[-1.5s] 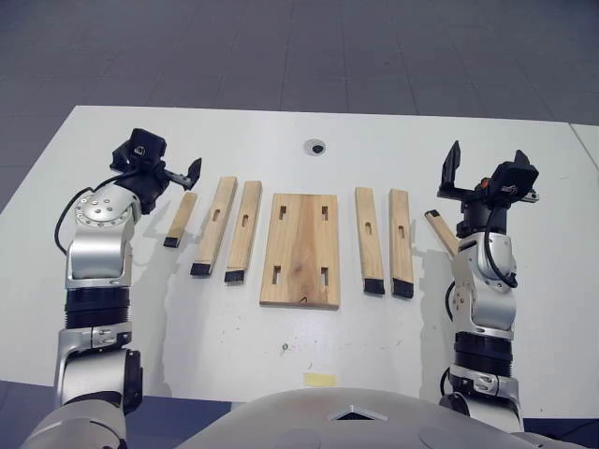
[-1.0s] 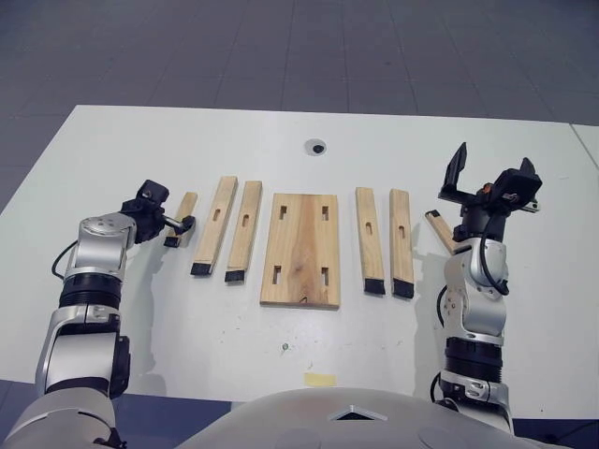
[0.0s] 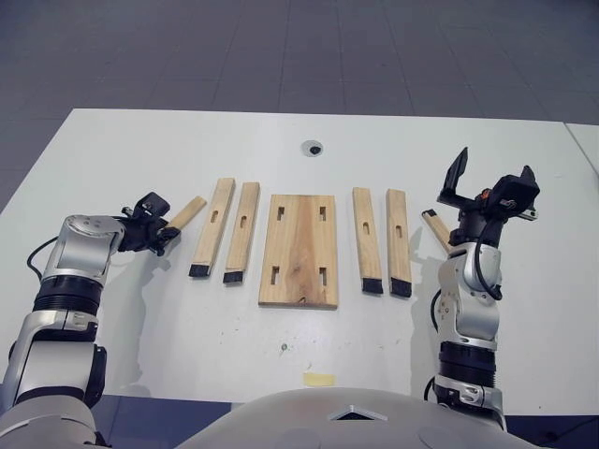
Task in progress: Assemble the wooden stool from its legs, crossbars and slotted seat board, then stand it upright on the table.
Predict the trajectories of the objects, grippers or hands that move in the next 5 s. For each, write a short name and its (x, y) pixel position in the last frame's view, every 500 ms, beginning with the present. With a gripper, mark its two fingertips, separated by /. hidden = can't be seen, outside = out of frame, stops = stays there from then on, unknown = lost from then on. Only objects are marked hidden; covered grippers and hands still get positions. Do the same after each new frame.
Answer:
short wooden crossbar with one black end: (182, 219) (241, 199) (301, 179) (329, 173) (339, 174) (408, 186) (406, 214) (404, 203) (399, 209) (392, 206) (388, 206)
left gripper: (162, 224)/(179, 232) (222, 205)/(236, 216) (282, 185)/(293, 200) (309, 178)/(318, 196) (311, 180)/(322, 201) (261, 86)/(296, 112) (207, 101)/(265, 117) (213, 106)/(271, 123) (217, 110)/(272, 129) (212, 108)/(268, 128) (208, 107)/(264, 127)
right gripper: (467, 147)/(527, 166) (412, 143)/(450, 157) (356, 140)/(374, 148) (338, 142)/(347, 148) (352, 144)/(361, 151) (426, 162)/(431, 169) (419, 191)/(426, 196) (418, 181)/(425, 186) (411, 186)/(418, 191) (397, 183)/(406, 186) (387, 183)/(399, 185)

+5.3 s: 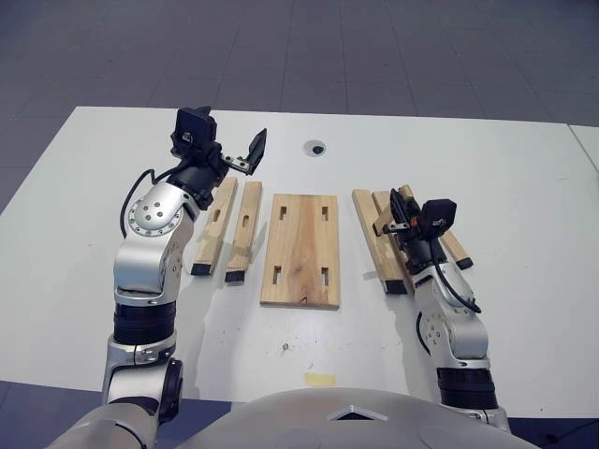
short wooden crossbar with one black end: (393, 210) (395, 210) (388, 211) (382, 211) (382, 211) (328, 227) (325, 231) (324, 233) (323, 228) (311, 207) (301, 192)
slotted wooden stool leg: (378, 241) (378, 241) (378, 241) (377, 241) (377, 241) (360, 241) (359, 242) (360, 239) (356, 226) (329, 184) (307, 150)
left gripper: (210, 107)/(266, 128) (212, 109)/(267, 131) (213, 110)/(269, 130) (214, 111)/(271, 130) (217, 111)/(273, 130) (218, 113)/(274, 132) (225, 119)/(280, 138) (225, 123)/(279, 143) (232, 119)/(280, 136) (278, 87)/(302, 84) (316, 64)/(321, 48)
right gripper: (393, 189)/(404, 192) (397, 174)/(416, 174) (378, 156)/(412, 153) (361, 142)/(408, 136) (369, 86)/(424, 79) (356, 209)/(402, 204) (342, 241)/(379, 233) (346, 251)/(373, 244) (354, 242)/(372, 239) (333, 220)/(352, 215) (316, 202)/(335, 197)

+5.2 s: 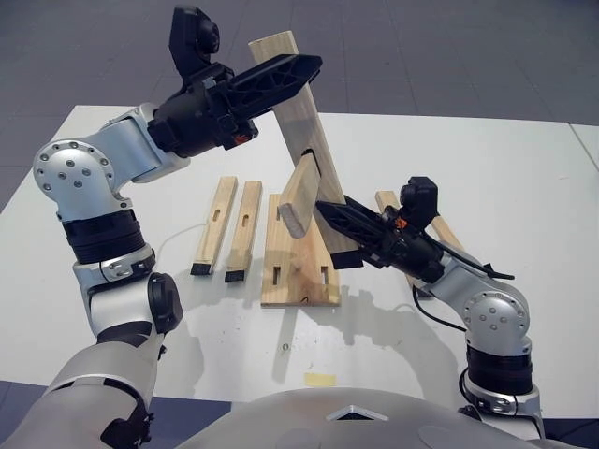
short wooden crossbar with one black end: (299, 195) (297, 138) (271, 78) (284, 99) (300, 140) (300, 175) (301, 191) (310, 191) (313, 193) (313, 199) (301, 186)
slotted wooden seat board: (301, 250) (301, 250) (301, 250) (306, 241) (341, 237) (349, 237) (349, 237) (349, 237) (348, 237) (345, 236) (342, 236)
slotted wooden stool leg: (306, 152) (281, 116) (233, 80) (239, 97) (252, 126) (255, 160) (257, 179) (265, 178) (269, 179) (269, 184) (259, 174)
left gripper: (318, 69)/(322, 60) (277, 31)/(282, 21) (211, 9)/(215, 1) (225, 37)/(229, 28) (250, 74)/(255, 65) (253, 111)/(259, 102) (254, 130)/(259, 122) (264, 129)/(269, 121) (269, 131)/(275, 123) (269, 138)/(275, 130) (256, 130)/(261, 121)
right gripper: (315, 203)/(334, 197) (321, 195)/(333, 189) (312, 221)/(333, 200) (304, 208)/(335, 190) (351, 201)/(396, 193) (363, 247)/(406, 228) (373, 284)/(412, 256) (357, 276)/(393, 242) (355, 271)/(392, 237) (358, 276)/(394, 242) (355, 268)/(390, 234)

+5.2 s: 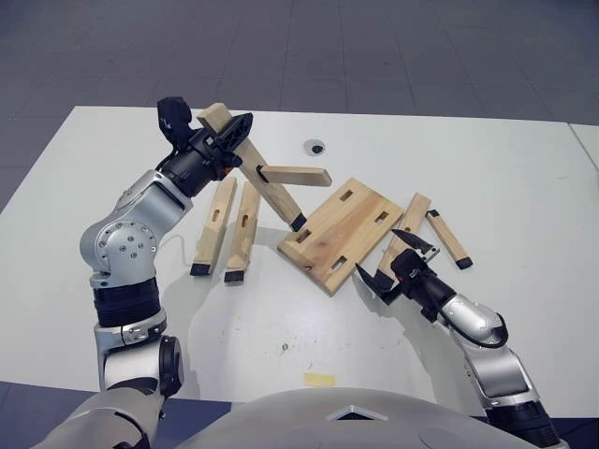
short wooden crossbar with one black end: (294, 176) (297, 189) (304, 197) (312, 208) (316, 218) (320, 228) (323, 234) stops
slotted wooden stool leg: (214, 225) (214, 225) (214, 225) (214, 225) (214, 225) (214, 225) (214, 225) (214, 225) (208, 189) (209, 126) (257, 20)
slotted wooden stool leg: (253, 166) (259, 182) (265, 182) (273, 183) (279, 188) (285, 192) stops
left gripper: (247, 123)/(252, 113) (252, 139)/(258, 131) (263, 136)/(271, 133) (272, 132)/(283, 134) outside outside (139, 134)/(206, 149) (171, 212)/(217, 221) (179, 205)/(211, 212) (185, 146)/(212, 156) (232, 14)/(263, 46)
right gripper: (356, 263)/(391, 229) (353, 260)/(390, 228) (349, 259)/(386, 227) (347, 259)/(384, 226) (347, 258)/(384, 224) (347, 257)/(383, 221) (348, 258)/(383, 222) (350, 261)/(385, 226) (358, 241)/(400, 213) (381, 185)/(421, 169) (435, 29)/(448, 39)

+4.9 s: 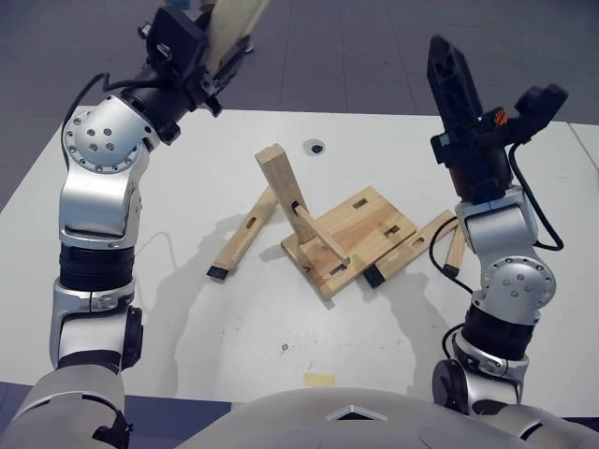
short wooden crossbar with one black end: (323, 234) (323, 234) (323, 234) (323, 234) (342, 246) (361, 257) (369, 263) (373, 268) (371, 253) (364, 221) (359, 197)
slotted wooden stool leg: (235, 19) (346, 23) (358, 34) (370, 45) (424, 57) (479, 70) (499, 81) (491, 88) (473, 108) (449, 137) (428, 162)
slotted wooden seat board: (349, 242) (349, 242) (349, 242) (349, 242) (355, 246) (360, 250) (362, 252) (360, 254) (350, 243) (337, 222) (327, 206)
slotted wooden stool leg: (288, 195) (288, 195) (288, 195) (288, 195) (299, 211) (310, 228) (314, 236) (315, 245) (315, 240) (315, 222) (315, 208)
left gripper: (215, 9)/(249, 38) (298, 33)/(320, 78) (303, 46)/(326, 93) (308, 59)/(331, 108) (281, 64)/(316, 117) (253, 69)/(301, 127) (294, 155)/(314, 219) (335, 219)/(331, 276) (336, 211)/(336, 255) (333, 188)/(339, 222) (330, 170)/(343, 196)
right gripper: (435, 37)/(452, 49) (433, 0)/(431, 0) (445, 0)/(443, 0) (457, 0)/(455, 0) (497, 6)/(495, 13) (538, 12)/(535, 26) (546, 25)/(546, 39) (529, 36)/(533, 48) (497, 61)/(507, 69) (457, 98)/(473, 100) (423, 130)/(443, 127)

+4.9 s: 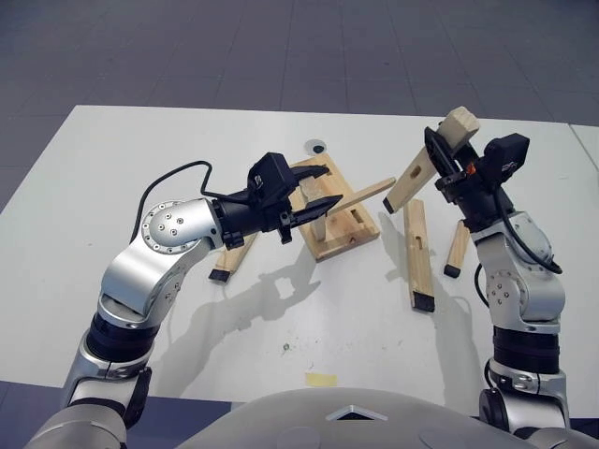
short wooden crossbar with one black end: (359, 196) (359, 198) (359, 200) (358, 200) (358, 199) (358, 198) (357, 199) (354, 199) (351, 196) stops
slotted wooden stool leg: (431, 161) (420, 167) (409, 173) (404, 175) (403, 174) (402, 172) (399, 175) (392, 175) (387, 172) stops
left gripper: (329, 169)/(343, 195) (330, 170)/(344, 197) (331, 172)/(345, 198) (332, 171)/(346, 198) (334, 170)/(348, 197) (336, 169)/(350, 196) (336, 171)/(350, 196) (330, 173)/(344, 197) (327, 167)/(343, 192) (321, 140)/(347, 175) (315, 113)/(352, 158)
right gripper: (426, 128)/(446, 125) (411, 137)/(431, 134) (396, 147)/(417, 142) (393, 148)/(413, 145) (397, 144)/(416, 142) (401, 140)/(419, 140) (400, 141)/(416, 140) (388, 145)/(404, 142) (381, 146)/(398, 141) stops

